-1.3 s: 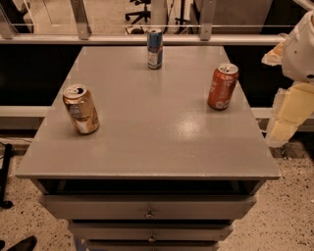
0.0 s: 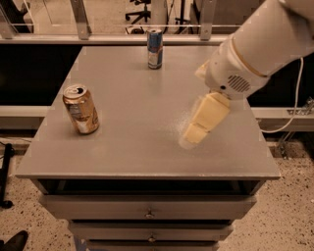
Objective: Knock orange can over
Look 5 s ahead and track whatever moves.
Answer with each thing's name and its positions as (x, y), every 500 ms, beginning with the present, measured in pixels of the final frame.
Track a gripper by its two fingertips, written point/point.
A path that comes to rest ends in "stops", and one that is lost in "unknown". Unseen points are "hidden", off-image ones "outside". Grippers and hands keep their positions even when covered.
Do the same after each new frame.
orange can: (81, 110) (81, 110) (81, 110) (81, 110) (81, 110) (81, 110) (81, 110) (79, 111) (90, 107) (107, 102) (125, 97)
robot gripper: (185, 145)/(197, 74) (157, 145)/(176, 79) (129, 144)/(154, 85) (101, 142)/(133, 88) (75, 137)/(114, 86) (54, 133)/(98, 85) (47, 132)/(91, 87) (56, 121)/(75, 97) (72, 114)/(82, 98) (92, 111)/(100, 95) (111, 107)/(118, 92)

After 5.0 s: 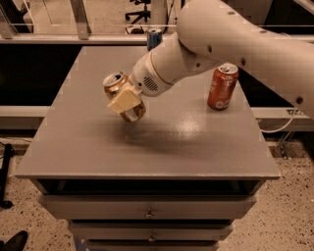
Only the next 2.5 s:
orange can: (125, 97) (116, 106) (107, 115) (100, 122) (98, 125) (96, 126)
robot gripper: (111, 107)/(118, 92) (105, 119)/(110, 102) (98, 130)/(103, 112) (94, 139)/(101, 115) (96, 142)/(111, 105) (98, 144)/(118, 99)

